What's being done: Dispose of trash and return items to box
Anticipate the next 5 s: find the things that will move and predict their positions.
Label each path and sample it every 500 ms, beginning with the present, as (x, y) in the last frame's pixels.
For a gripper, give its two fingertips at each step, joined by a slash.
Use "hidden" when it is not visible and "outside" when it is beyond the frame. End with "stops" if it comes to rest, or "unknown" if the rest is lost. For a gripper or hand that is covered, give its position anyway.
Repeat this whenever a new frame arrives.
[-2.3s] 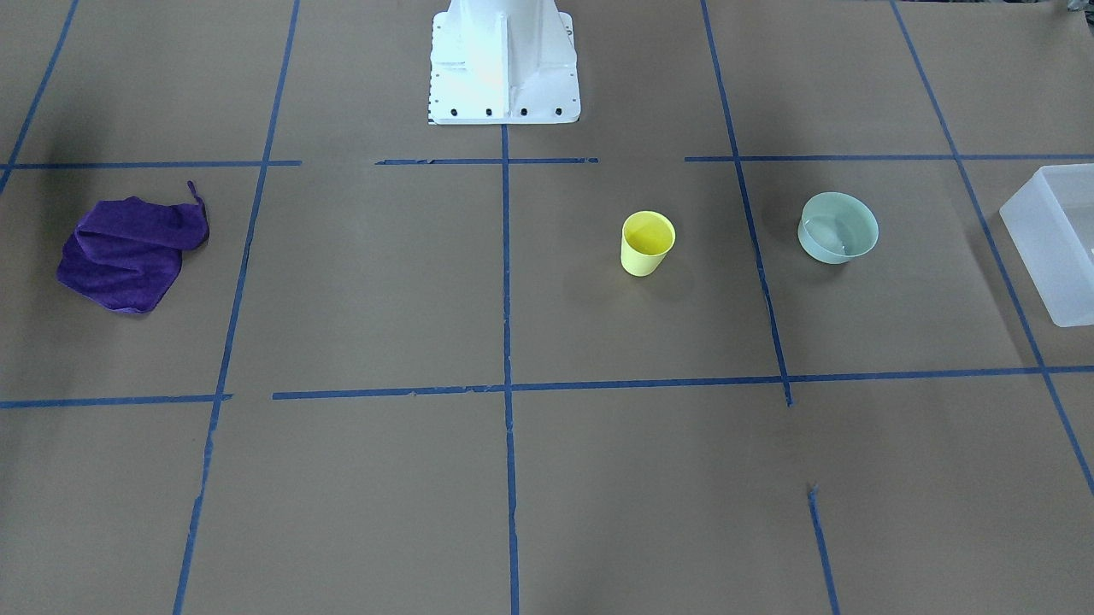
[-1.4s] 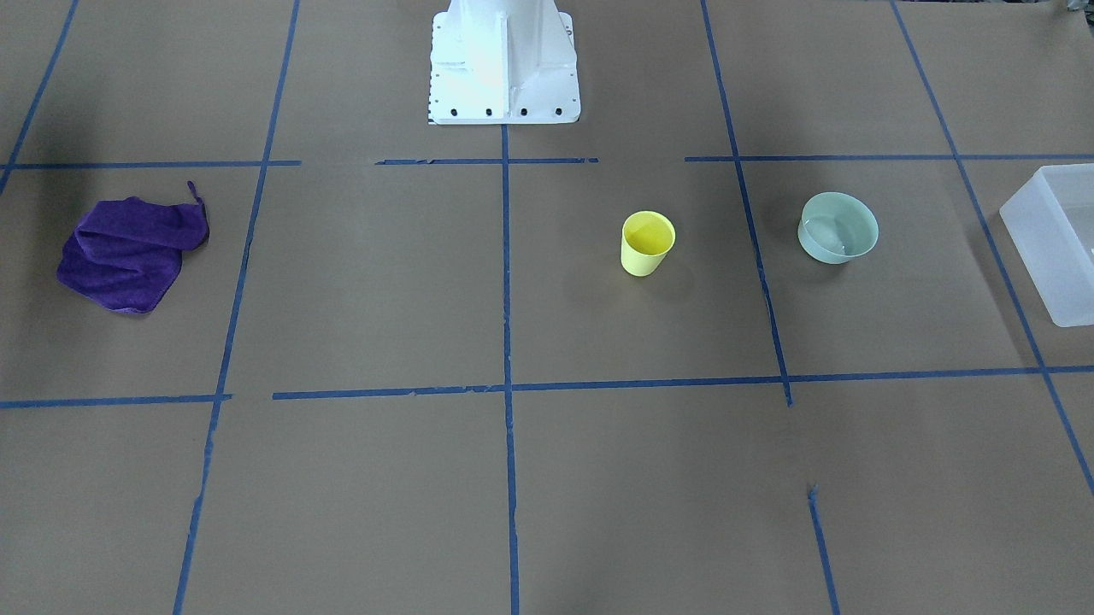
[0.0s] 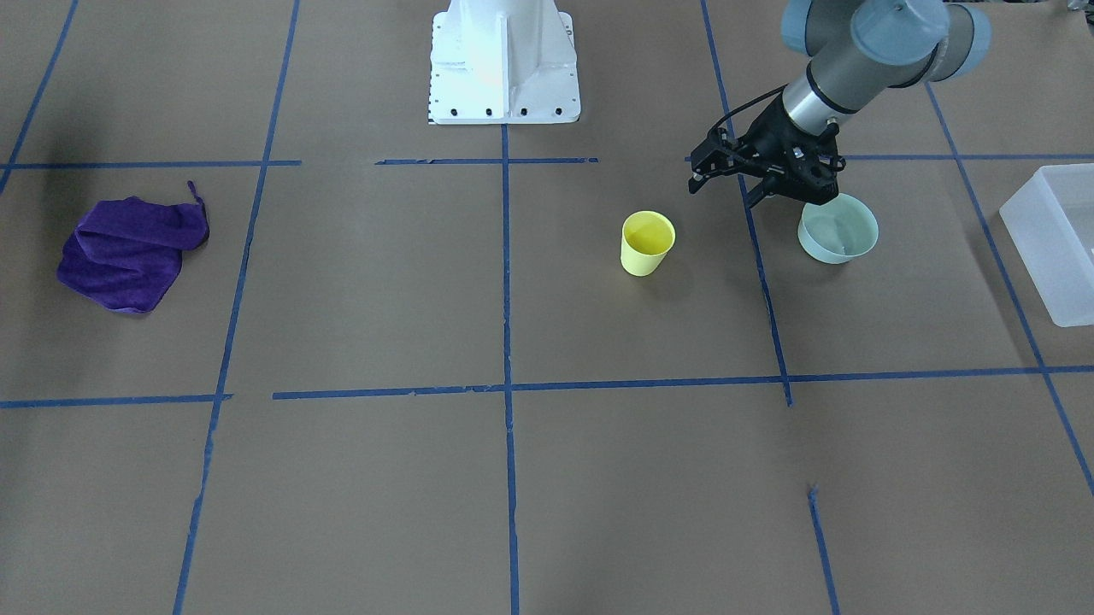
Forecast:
yellow cup: (646, 243) (646, 243) (646, 243) (646, 243) (673, 228) (716, 214) (868, 208) hidden hidden hidden (1089, 222)
robot's left gripper: (745, 203)/(694, 188) (723, 230)/(670, 219) (704, 240)/(651, 230) (684, 247)/(642, 239) (659, 242)/(656, 242) (730, 232)/(728, 232) (948, 225)/(945, 224) outside outside outside outside

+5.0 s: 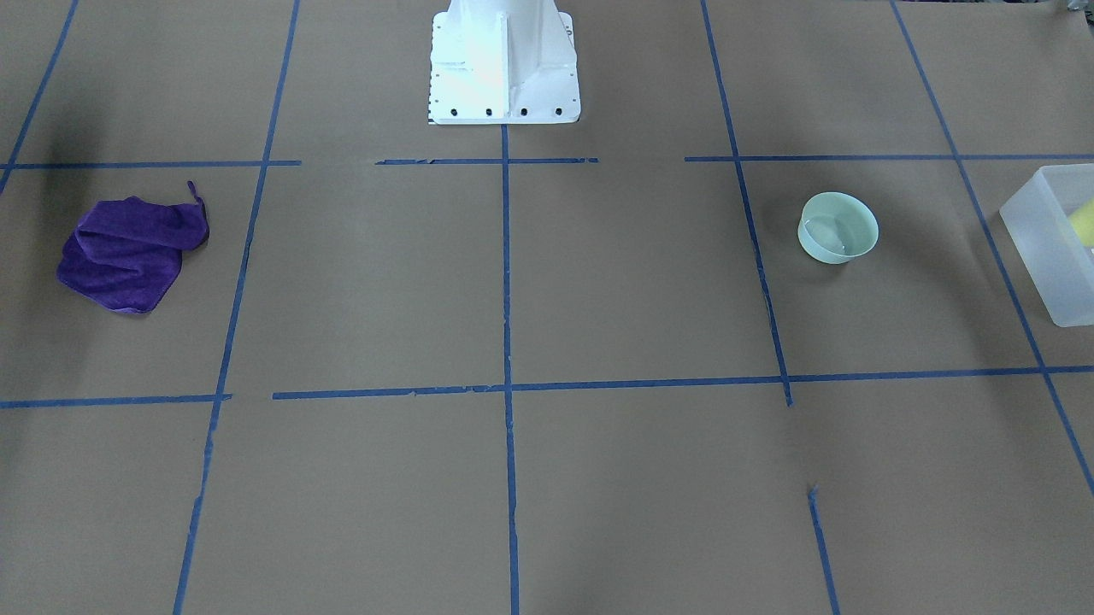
purple cloth: (128, 251) (128, 251) (128, 251) (128, 251) (128, 251) (128, 251) (128, 251) (128, 251) (114, 241) (75, 212) hidden
robot's left gripper: outside outside outside/(1088, 223) outside outside outside outside/(1065, 184) outside/(1044, 189) (1056, 209)/(1002, 192) (1017, 210)/(966, 192) (1013, 211)/(962, 192)
robot's right gripper: outside outside outside outside outside (37, 188)/outside (108, 207)/(48, 211) (135, 239)/(79, 241) (115, 236)/(106, 237) (38, 193)/(35, 193) outside

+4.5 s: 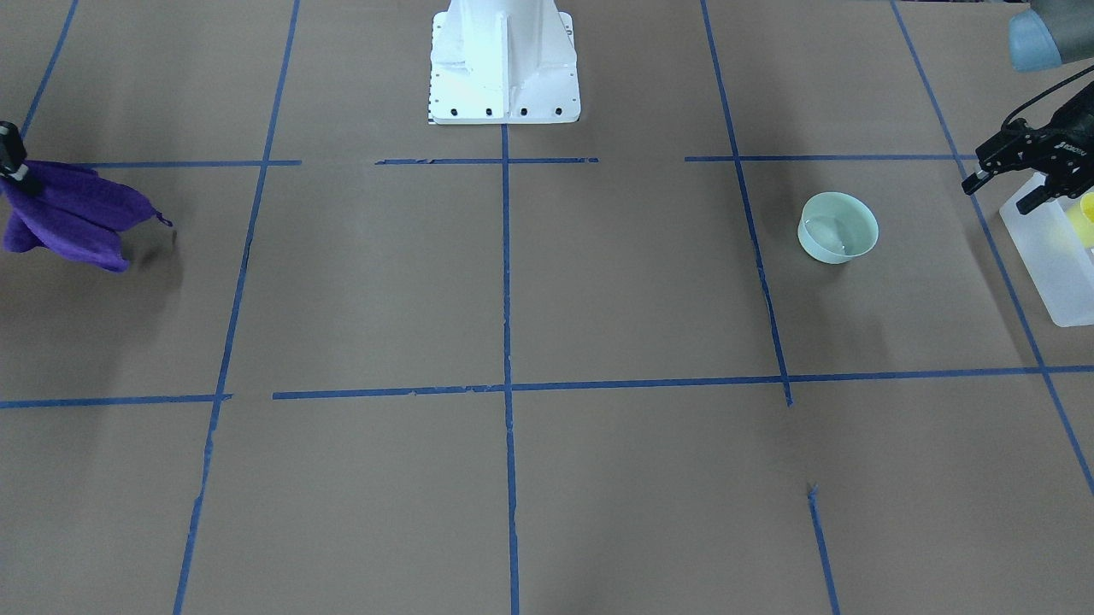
pale green bowl: (838, 227) (838, 227) (838, 227) (838, 227) (838, 227) (838, 227) (838, 227) (838, 227) (835, 222) (831, 215) (847, 204)
robot's left gripper: (1017, 210)/(966, 192) (1013, 211)/(962, 192) (1001, 211)/(951, 193) (968, 209)/(921, 190) (949, 215)/(900, 199) (939, 228)/(887, 219) (912, 228)/(862, 222) (893, 235)/(846, 229) (869, 237)/(847, 234) (856, 236)/(850, 235) (859, 218)/(857, 217)
robot's right gripper: (38, 193)/(35, 193) outside outside outside outside outside outside outside outside outside outside

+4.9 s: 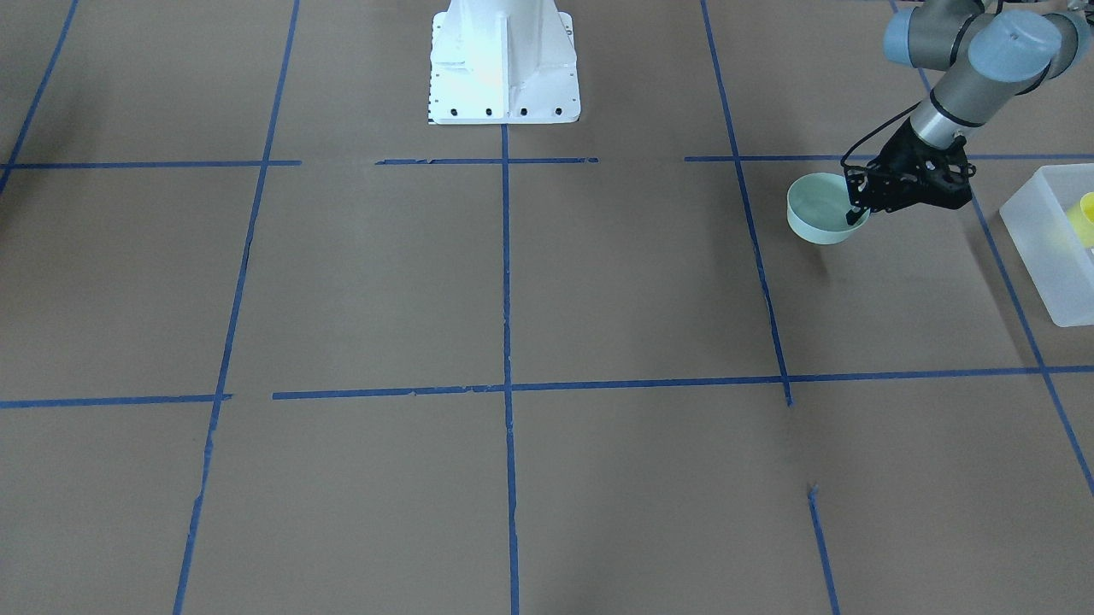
pale green bowl: (827, 208) (937, 186) hidden hidden hidden hidden hidden hidden hidden hidden hidden
robot's left gripper: (853, 224)/(851, 223) (961, 208)/(959, 207) outside outside outside outside outside outside outside outside outside

